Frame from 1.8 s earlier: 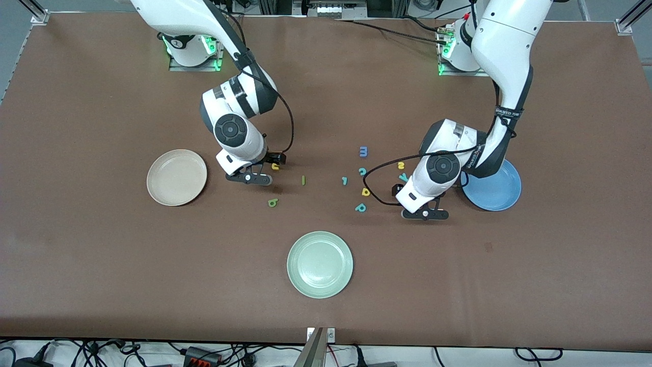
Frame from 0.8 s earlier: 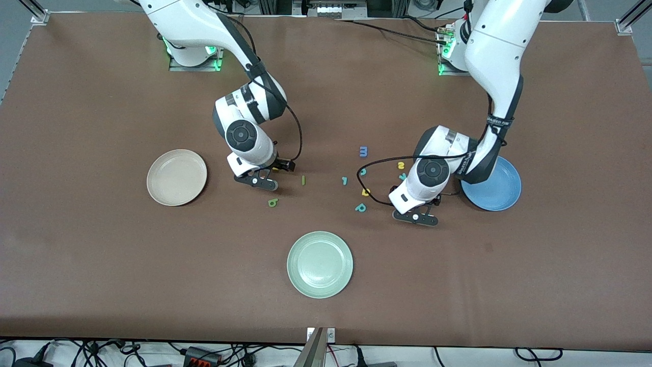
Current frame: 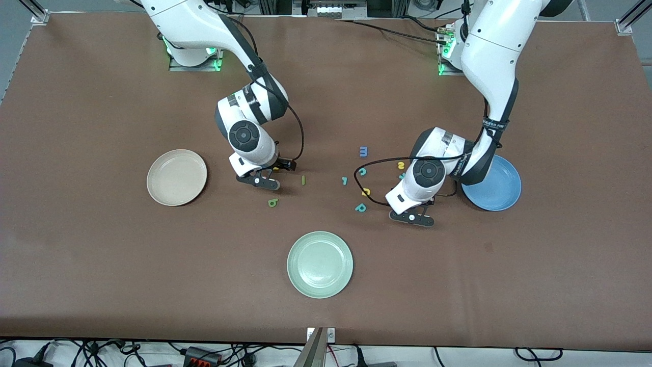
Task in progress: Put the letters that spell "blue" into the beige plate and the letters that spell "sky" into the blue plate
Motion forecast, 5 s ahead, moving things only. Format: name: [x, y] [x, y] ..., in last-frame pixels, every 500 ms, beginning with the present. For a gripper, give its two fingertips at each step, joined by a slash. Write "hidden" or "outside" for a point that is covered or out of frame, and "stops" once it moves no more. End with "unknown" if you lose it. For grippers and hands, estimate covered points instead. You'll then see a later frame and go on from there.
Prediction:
yellow letter u: [275, 166] hidden hidden hidden hidden hidden hidden hidden hidden [179, 180] [179, 180]
robot's left gripper: [404, 201]/[411, 203] [410, 199]/[416, 200] [445, 186]/[452, 187] [478, 187]/[485, 187] [470, 184]/[488, 186] [421, 175]/[448, 177] [392, 176]/[417, 174] [395, 178]/[409, 177] [400, 179]/[406, 178] [428, 176]/[436, 176] [472, 176]/[479, 176]
robot's right gripper: [263, 162]/[287, 168] [265, 165]/[287, 169] [269, 167]/[284, 169] [270, 167]/[283, 169] [273, 168]/[280, 169] [210, 176]/[217, 177] [171, 174]/[178, 174] [169, 184]/[187, 183] [208, 185]/[234, 184] [240, 182]/[266, 186] [250, 178]/[269, 184]

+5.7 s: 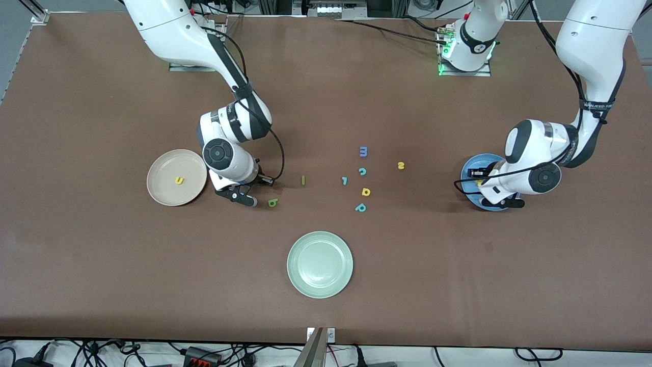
yellow letter s: [400, 165] [400, 165] hidden hidden hidden hidden hidden hidden [486, 182] stops
robot's left gripper: [472, 172]/[488, 173] [430, 162]/[457, 163] [391, 158]/[417, 160] [392, 163]/[413, 166] [398, 165]/[404, 165] [415, 164]/[421, 164] [463, 168]/[470, 169] [489, 181]/[496, 182] [482, 179]/[501, 182] [495, 172]/[527, 178] [523, 170]/[563, 176]
robot's right gripper: [257, 179]/[266, 183] [252, 183]/[259, 186] [193, 180]/[201, 181] [183, 170]/[190, 170] [176, 174]/[198, 176] [217, 194]/[243, 189] [232, 211]/[257, 198] [258, 210]/[269, 186] [264, 213]/[267, 192] [268, 214]/[269, 196] [271, 214]/[271, 197]

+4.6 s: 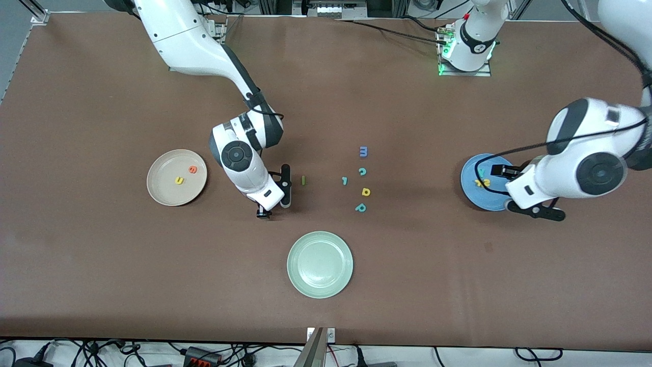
robot's left gripper: [498, 172]/[531, 179] [526, 169]/[567, 175] [536, 170]/[579, 173] [548, 163]/[592, 163] [546, 148]/[587, 149] [540, 147]/[582, 148] stops
robot's right gripper: [268, 214]/[269, 196] [271, 214]/[271, 197] [272, 209]/[272, 202] [262, 205]/[264, 198] [214, 195]/[221, 190] [175, 176]/[184, 174] [160, 170]/[169, 170] [167, 174]/[194, 174] [235, 172]/[262, 167] [282, 173]/[299, 172] [295, 180]/[311, 180]

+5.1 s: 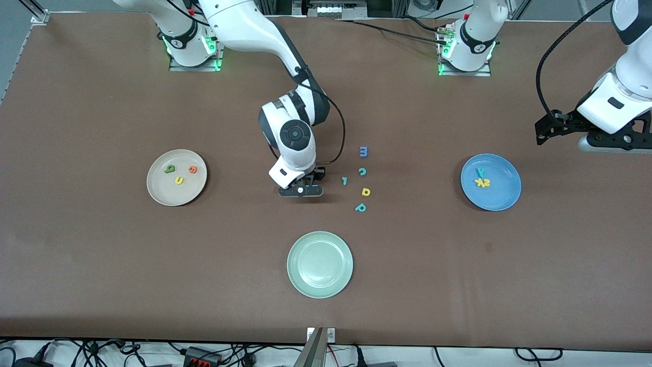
robot's right gripper: [296, 181]/[311, 181] [297, 182]/[309, 182] [298, 182]/[308, 182] [303, 182]/[306, 182] [253, 189]/[256, 189] [199, 172]/[202, 172] [173, 170]/[177, 170] [167, 171]/[188, 169] [149, 176]/[180, 172] [157, 180]/[187, 182] [109, 184]/[144, 186]

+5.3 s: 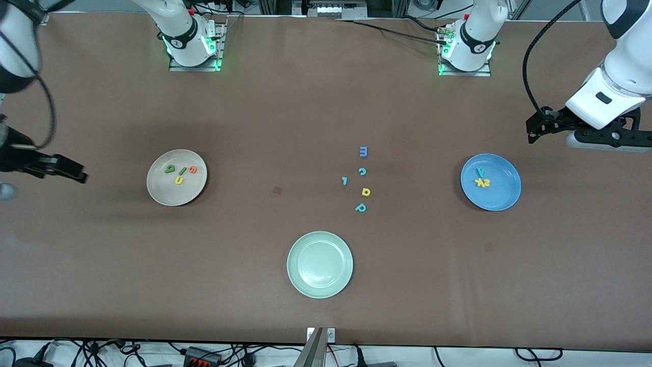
robot's left gripper: [531, 140]/[573, 143] [531, 140]/[573, 143] [531, 140]/[573, 143] [531, 140]/[573, 143] [531, 140]/[573, 143] [531, 140]/[573, 143] [530, 138]/[572, 141] [534, 138]/[576, 140] [537, 139]/[579, 141] [548, 142]/[588, 139] [532, 138]/[573, 138]
robot's right gripper: [49, 175]/[86, 180] [9, 158]/[50, 161] [20, 150]/[61, 153] [30, 148]/[71, 149] [28, 148]/[69, 150] [25, 147]/[67, 149] [23, 147]/[65, 149] [32, 148]/[73, 149] [35, 149]/[76, 150] [34, 148]/[75, 149] [37, 144]/[79, 144]

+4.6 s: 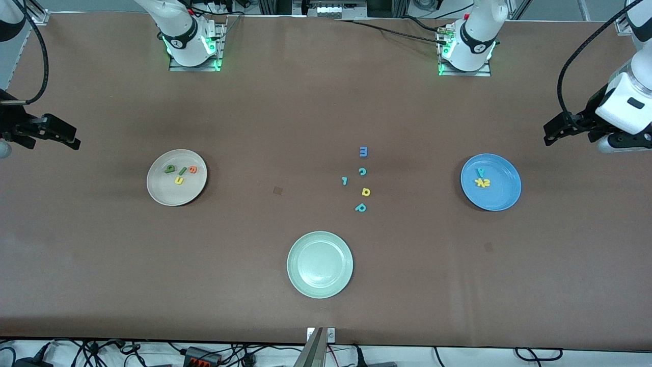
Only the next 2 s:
robot's left gripper: [547, 142]/[588, 139] [531, 137]/[572, 137] [541, 138]/[582, 137] [545, 139]/[586, 137] [549, 139]/[590, 136]

